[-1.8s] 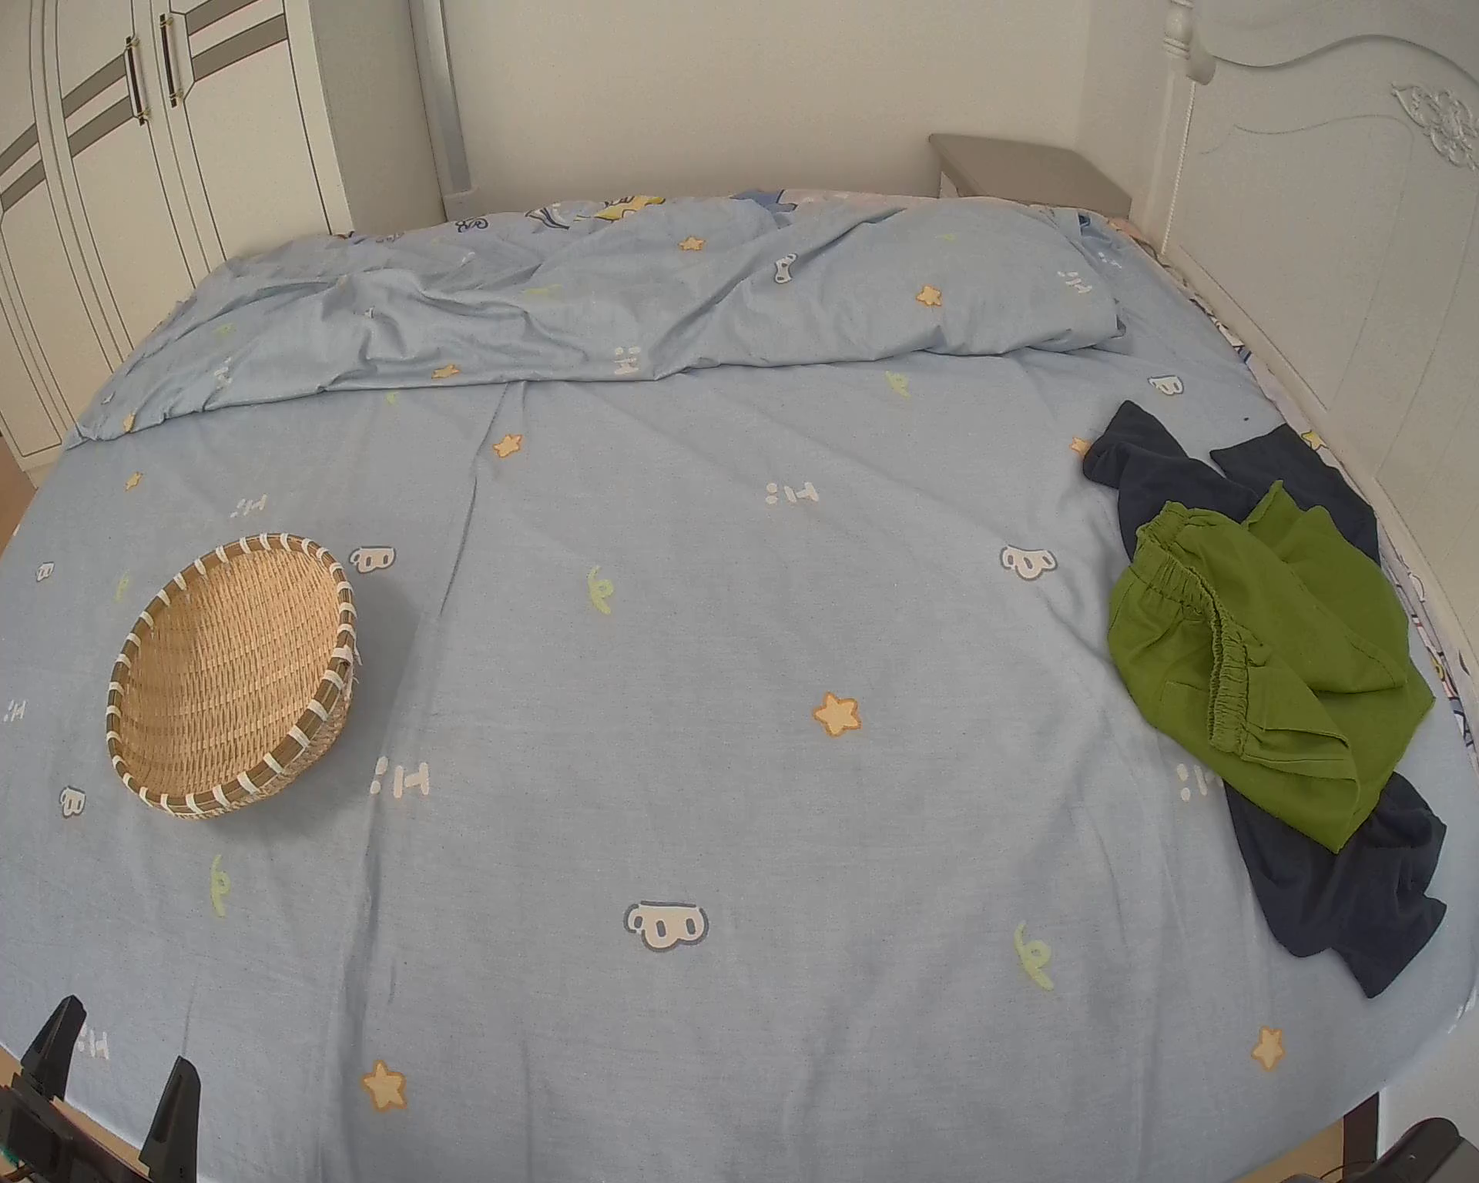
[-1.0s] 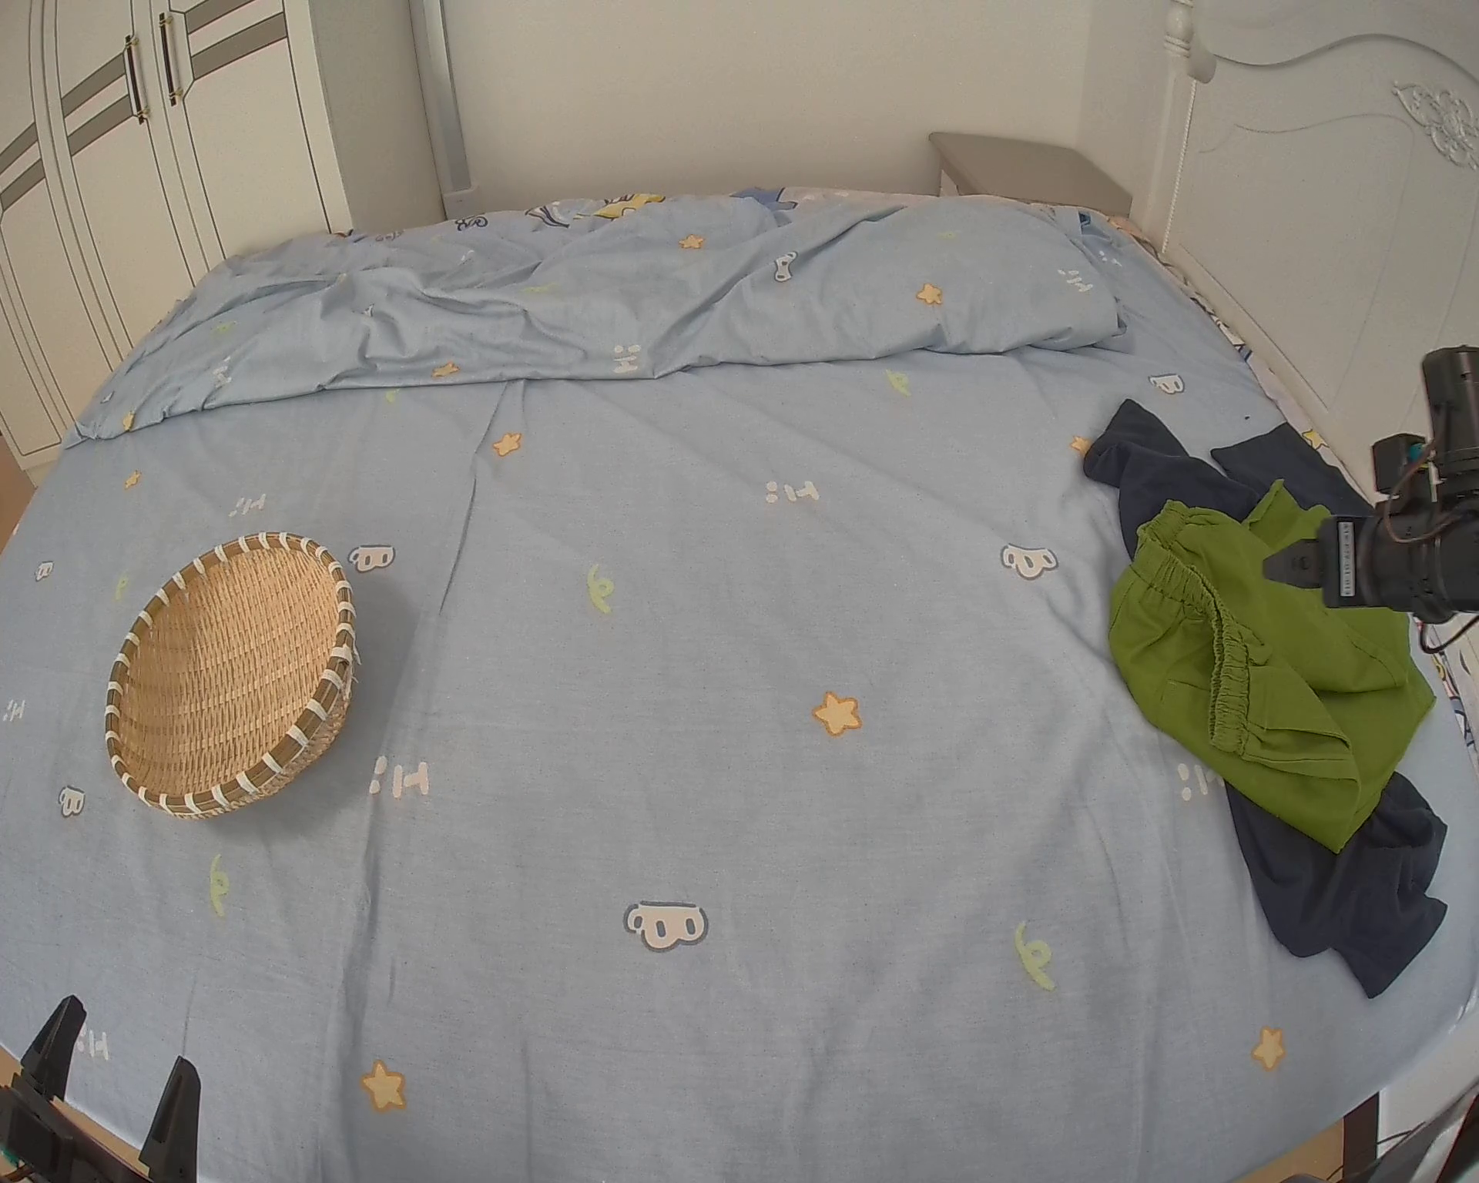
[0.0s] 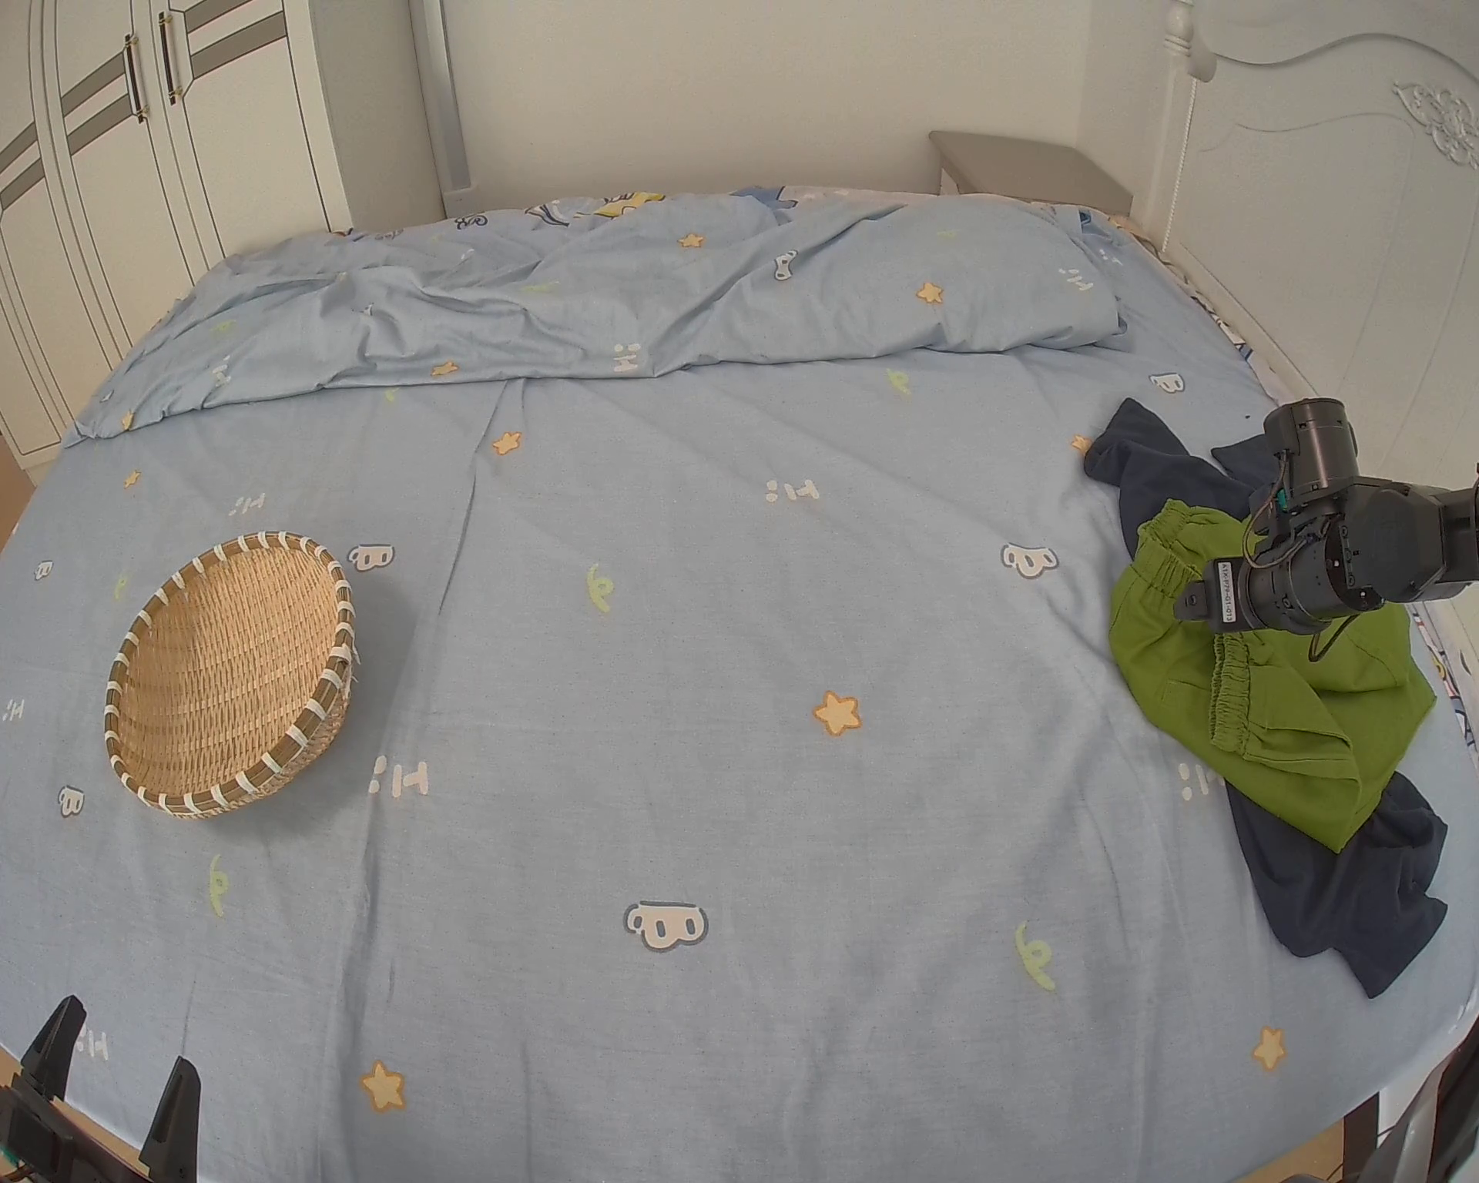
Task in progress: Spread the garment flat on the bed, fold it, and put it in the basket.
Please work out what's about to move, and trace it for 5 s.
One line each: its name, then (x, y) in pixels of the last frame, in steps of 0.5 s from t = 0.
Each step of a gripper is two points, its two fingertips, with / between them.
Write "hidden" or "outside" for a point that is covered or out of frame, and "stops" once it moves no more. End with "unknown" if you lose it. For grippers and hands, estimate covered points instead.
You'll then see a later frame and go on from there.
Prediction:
green drawstring shorts: (1266, 652) (1269, 649) (1212, 632) (1155, 615) (1098, 598) (1004, 675) (911, 751) (855, 797) stops
robot's left gripper: (73, 993)/(178, 1056) (73, 992)/(178, 1056) (73, 993)/(178, 1056) (73, 993)/(178, 1056) (73, 992)/(178, 1056) (73, 992)/(178, 1056) (73, 992)/(178, 1056) (73, 992)/(179, 1056) outside/(84, 1010) (223, 885)/(266, 948) (430, 884)/(490, 878)
robot's right gripper: (1174, 613)/(1266, 602) (1207, 617)/(1222, 616) (1202, 576)/(1212, 576) (1145, 451)/(1156, 457) (972, 356)/(988, 367) (685, 567)/(705, 570) (513, 712)/(683, 715) (707, 696)/(863, 711) (1049, 712)/(1137, 753) (1123, 692)/(1190, 741) (1126, 716)/(1193, 752)

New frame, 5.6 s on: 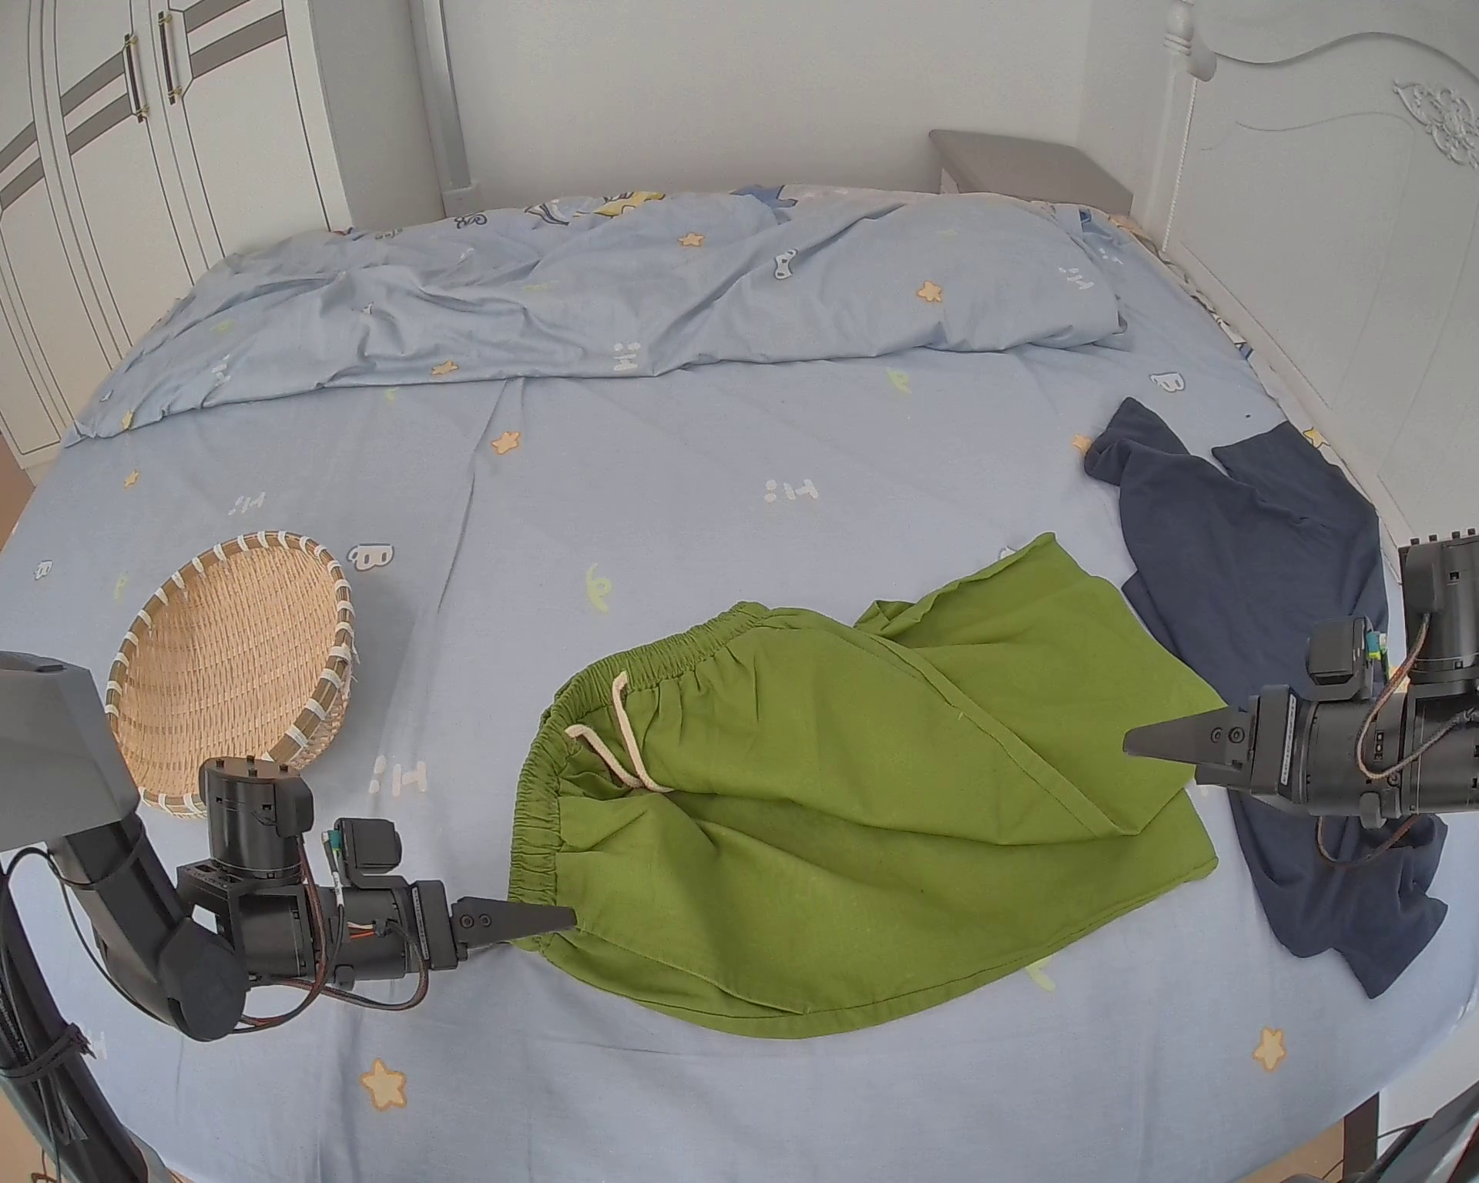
green drawstring shorts: (855, 797) (855, 797) (850, 795) (831, 799) (827, 799) (827, 799) (827, 799) (822, 811) (809, 841) (797, 891) (790, 932)
robot's left gripper: (505, 921)/(560, 908) (531, 904)/(549, 897) (506, 928)/(510, 925) (441, 927)/(444, 923) (434, 927)/(438, 923) (435, 927)/(439, 923) (435, 927)/(439, 923) (434, 927)/(438, 923) (414, 979)/(418, 973) (381, 1035)/(386, 1032) (365, 1085)/(371, 1084)
robot's right gripper: (1121, 745)/(1190, 771) (1119, 747)/(1188, 773) (1124, 795)/(1195, 819) (1147, 849)/(1205, 870) (1118, 888)/(1169, 913) (1104, 884)/(1145, 918) (1111, 881)/(1145, 920) (1133, 905)/(1136, 908) (1152, 930)/(1155, 933) (1157, 992)/(1160, 994) (1125, 1062)/(1129, 1063)

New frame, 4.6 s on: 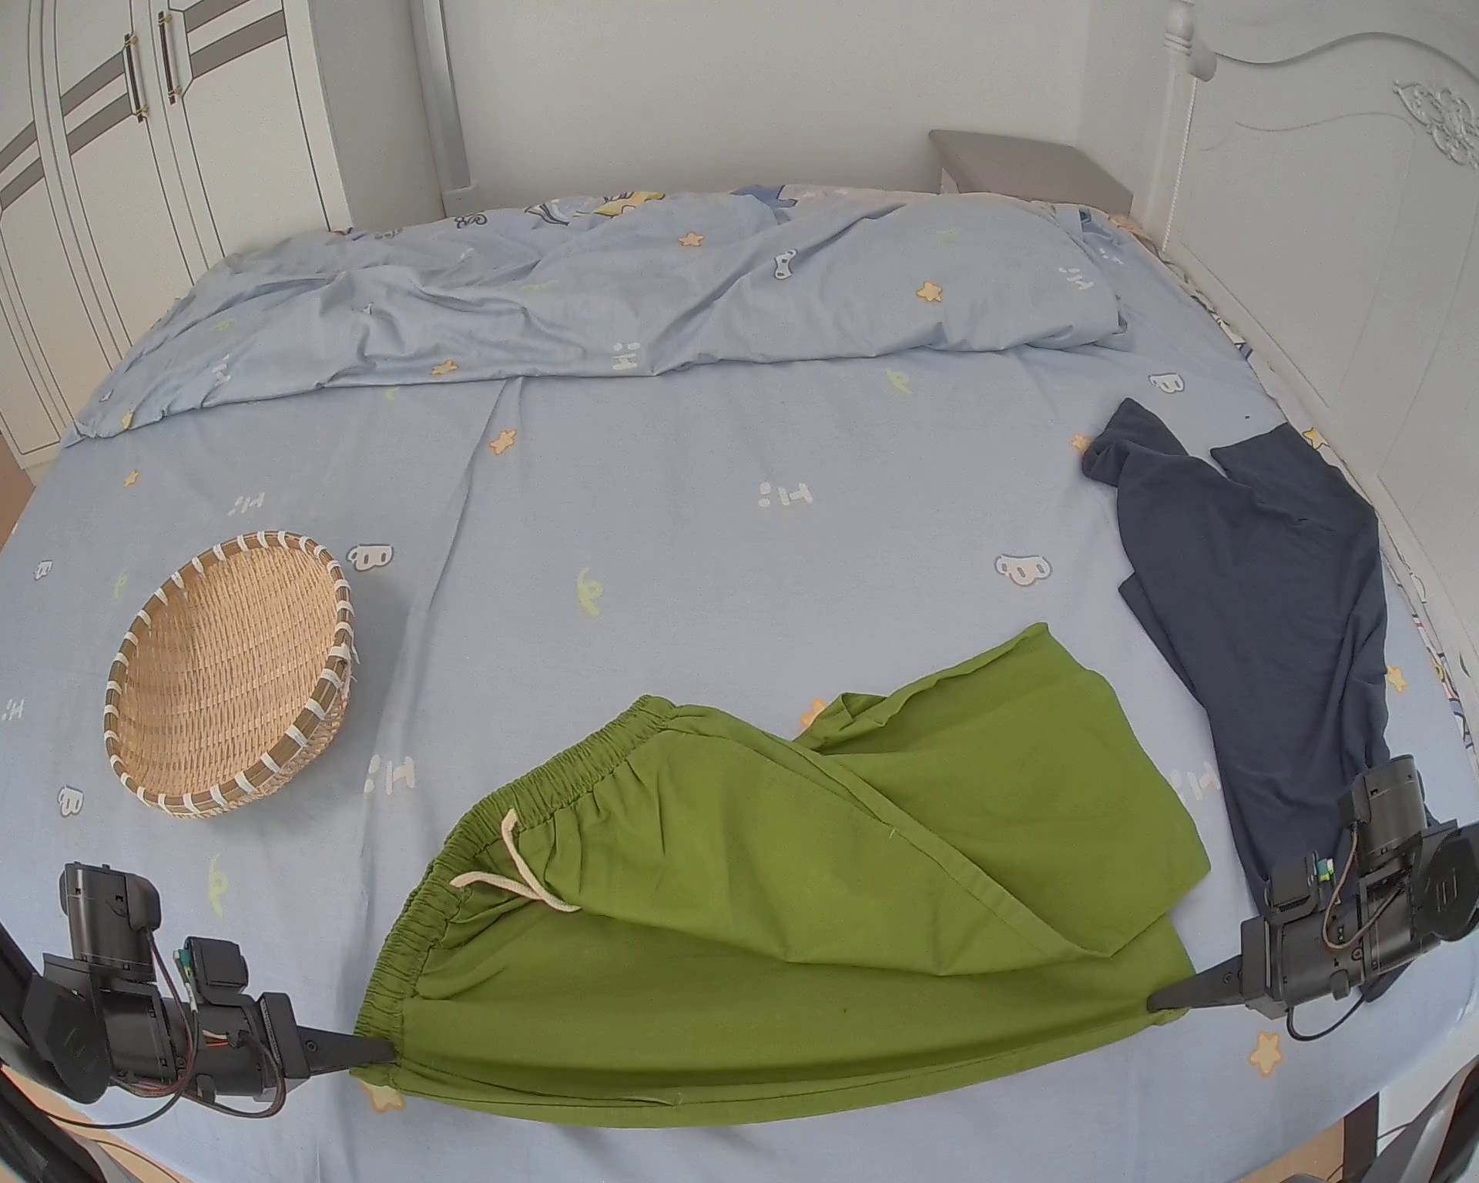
green drawstring shorts: (795, 901) (789, 940) (788, 947) (788, 947) (788, 947) (788, 947) (788, 947) (789, 947) (790, 947) (777, 934) (756, 900)
robot's left gripper: (374, 1043)/(379, 1040) (365, 1085)/(371, 1084) (344, 1096)/(403, 1093) (318, 1066)/(373, 1046) (288, 771)/(343, 741) (484, 636)/(577, 620) (573, 702)/(663, 687) (596, 737)/(686, 724) (647, 746)/(654, 745) (606, 694)/(613, 693) (497, 605)/(503, 601)
robot's right gripper: (1150, 1000)/(1154, 1002) (1124, 1069)/(1128, 1069) (1101, 1072)/(1145, 1076) (1137, 1024)/(1187, 1017) (1203, 822)/(1246, 811) (1217, 704)/(1255, 694) (1202, 714)/(1239, 699) (1192, 723)/(1230, 708) (1180, 728)/(1224, 716) stops

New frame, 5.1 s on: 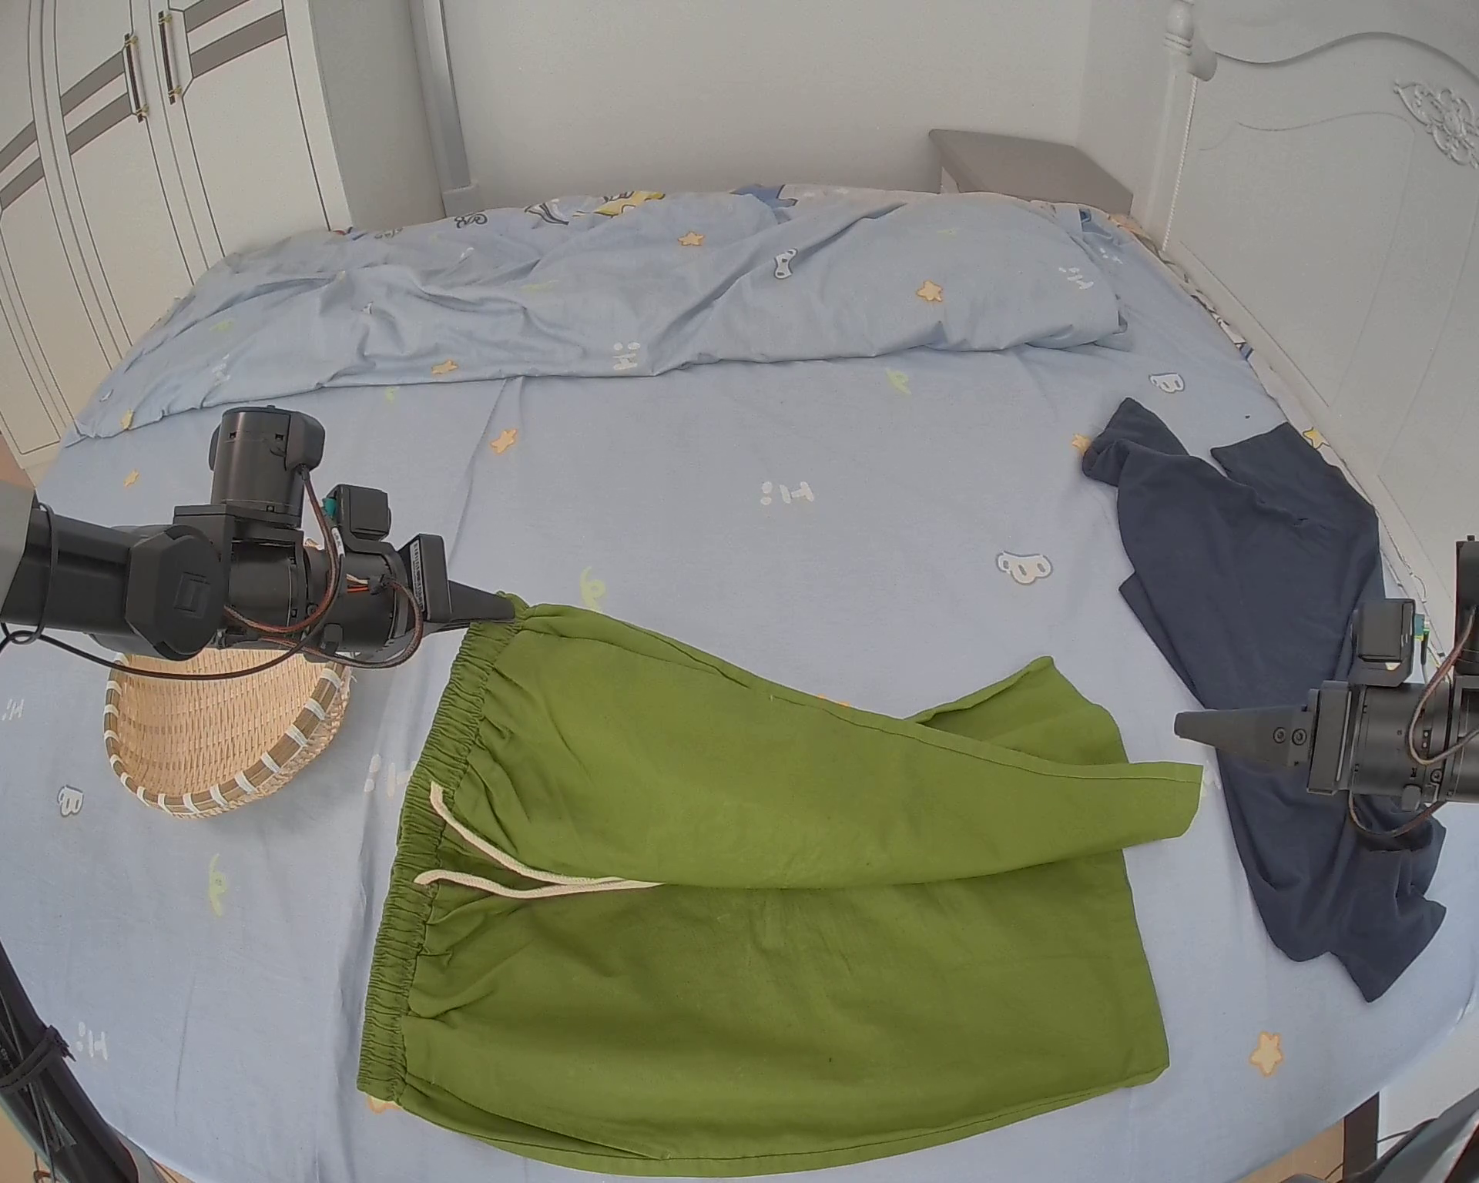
green drawstring shorts: (751, 892) (751, 892) (751, 892) (751, 892) (751, 892) (751, 890) (755, 879) (759, 863) (760, 849) (761, 820) (757, 802)
robot's left gripper: (497, 606)/(503, 602) (495, 604)/(502, 600) (494, 605)/(501, 602) (495, 604)/(501, 601) (497, 604)/(503, 600) (484, 608)/(491, 605) (454, 602)/(460, 598) (438, 594)/(444, 591) (416, 570)/(423, 566) (397, 540)/(402, 536) (403, 531)/(409, 527)
robot's right gripper: (1174, 726)/(1221, 720) (1163, 717)/(1215, 723) (1146, 757)/(1195, 767) (1127, 777)/(1174, 785) (1151, 783)/(1154, 783) (1160, 756)/(1163, 757) (1216, 748)/(1218, 747) (1216, 702)/(1218, 701) (1150, 613)/(1152, 614) (1110, 515)/(1114, 516) (1073, 487)/(1076, 489)

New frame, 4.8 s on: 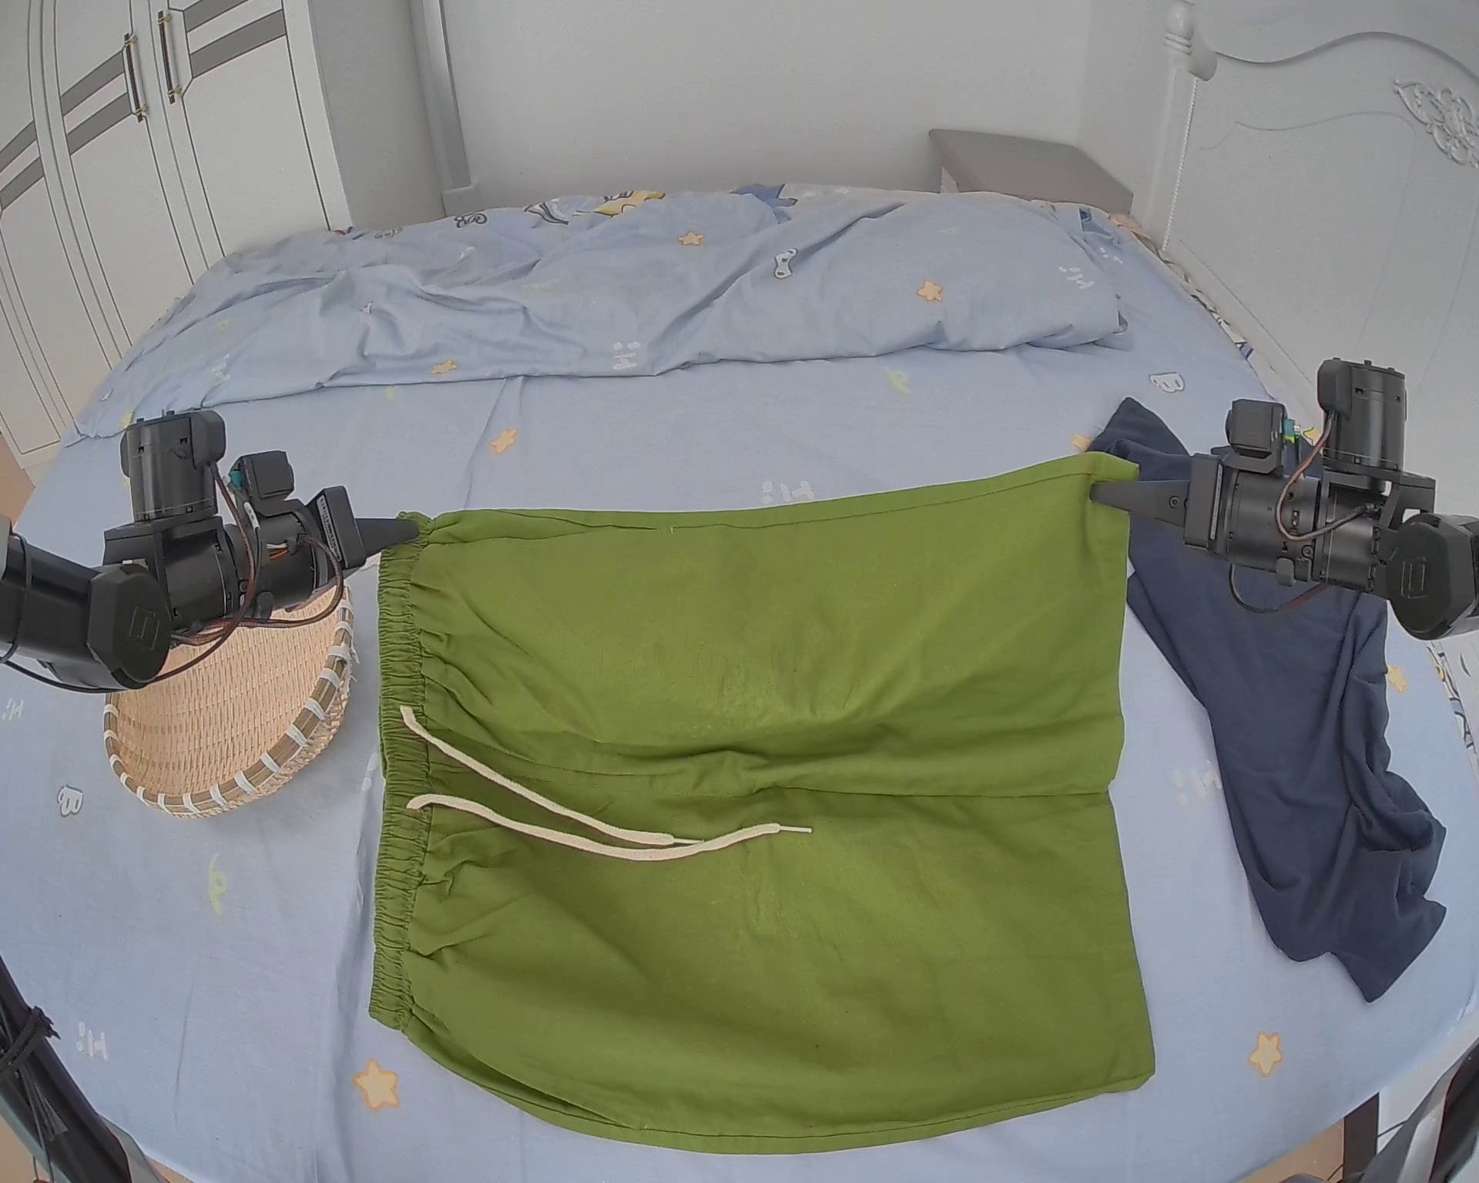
robot's left gripper: (399, 527)/(405, 524) (401, 531)/(407, 528) (406, 526)/(412, 523) (408, 519)/(414, 517) (412, 531)/(429, 524) (397, 528)/(460, 500) (380, 615)/(438, 556) (349, 949)/(397, 898) (352, 1005)/(398, 959) (379, 960)/(423, 916) (385, 985)/(430, 939)
robot's right gripper: (1087, 495)/(1090, 496) (1063, 475)/(1067, 476) (1049, 475)/(1053, 476) (1036, 498)/(1040, 499) (1023, 519)/(1038, 523) (1006, 518)/(1065, 537) (1072, 603)/(1129, 633) (1124, 813)/(1174, 826) (1127, 880)/(1173, 875) stops

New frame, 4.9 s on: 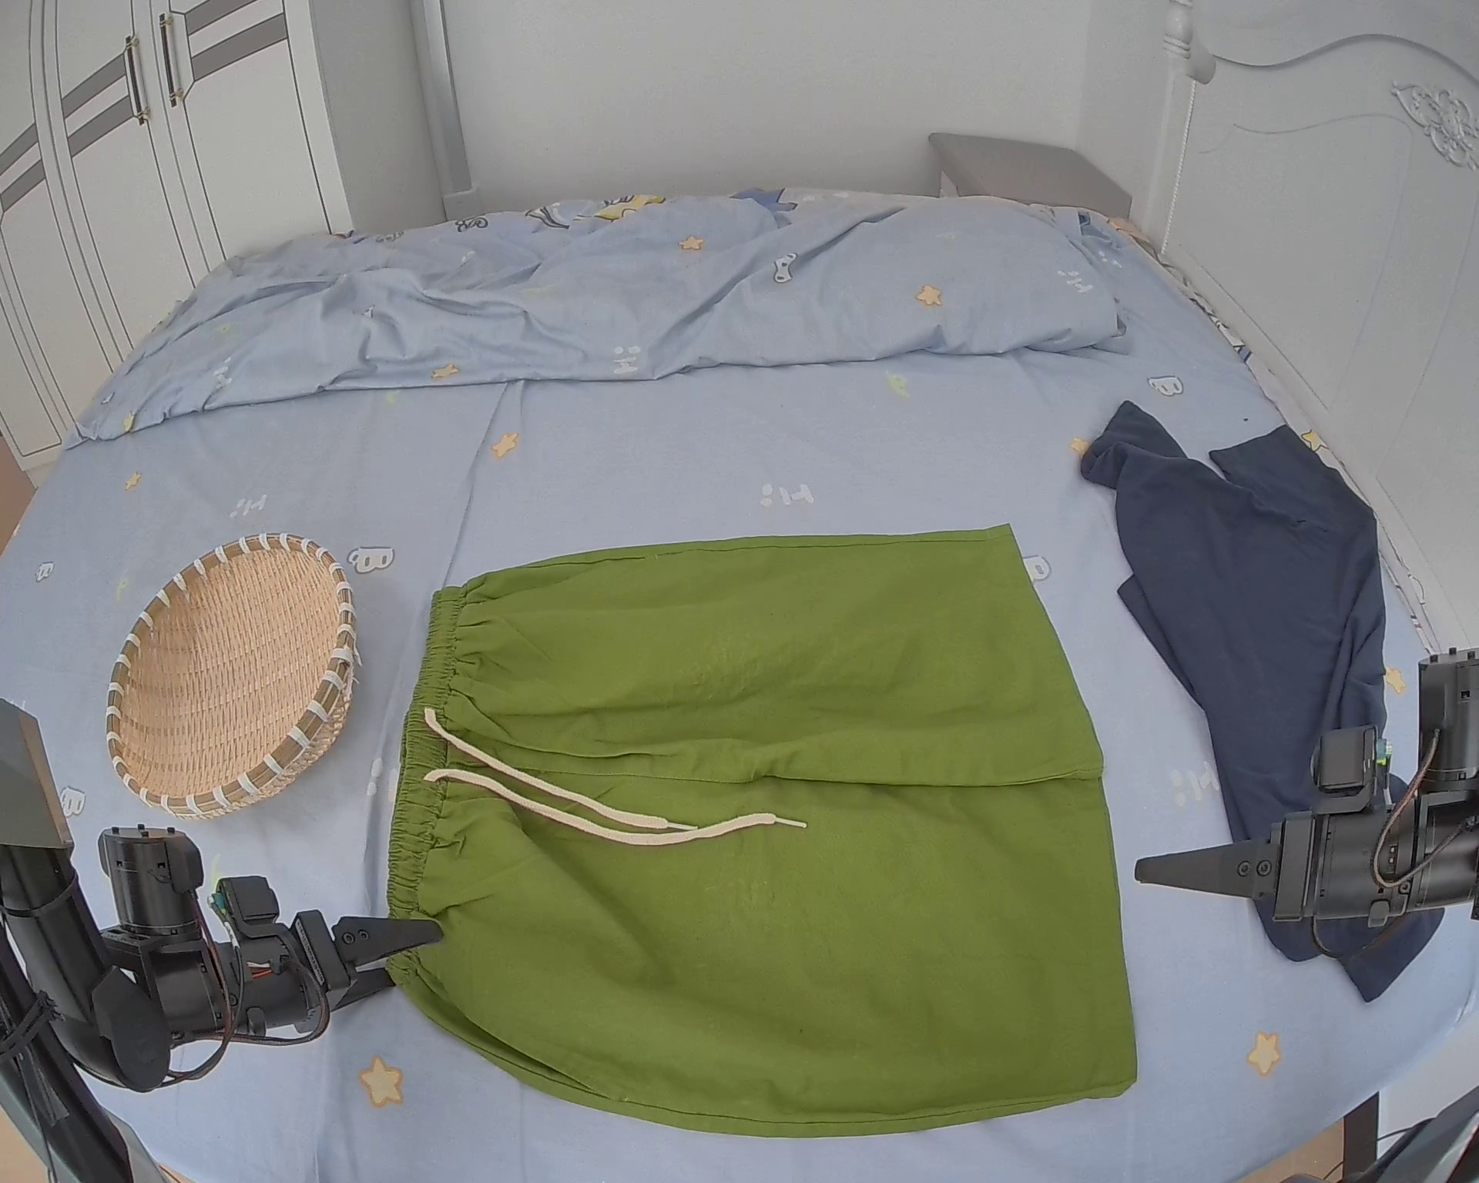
green drawstring shorts: (756, 820) (756, 820) (756, 820) (758, 820) (756, 826) (755, 828) (753, 830) (753, 830) (753, 830) (752, 831) (755, 858)
robot's left gripper: (386, 983)/(431, 938) (378, 1004)/(424, 955) (385, 983)/(430, 938) (399, 957)/(403, 953) (389, 986)/(393, 981) (363, 995)/(367, 991) (362, 997)/(366, 992) (362, 997)/(366, 993) (361, 998)/(366, 993) (353, 995)/(357, 990) (341, 1041)/(345, 1037)
robot's right gripper: (1132, 872)/(1178, 868) (1132, 872)/(1177, 869) (1132, 872)/(1177, 868) (1130, 879)/(1175, 873) (1128, 913)/(1174, 906) (1105, 1081)/(1160, 1056) (1075, 1106)/(1127, 1082) (1057, 1104)/(1103, 1082) (1061, 1102)/(1099, 1087) (1086, 1092)/(1091, 1091) (1110, 1134)/(1115, 1132)

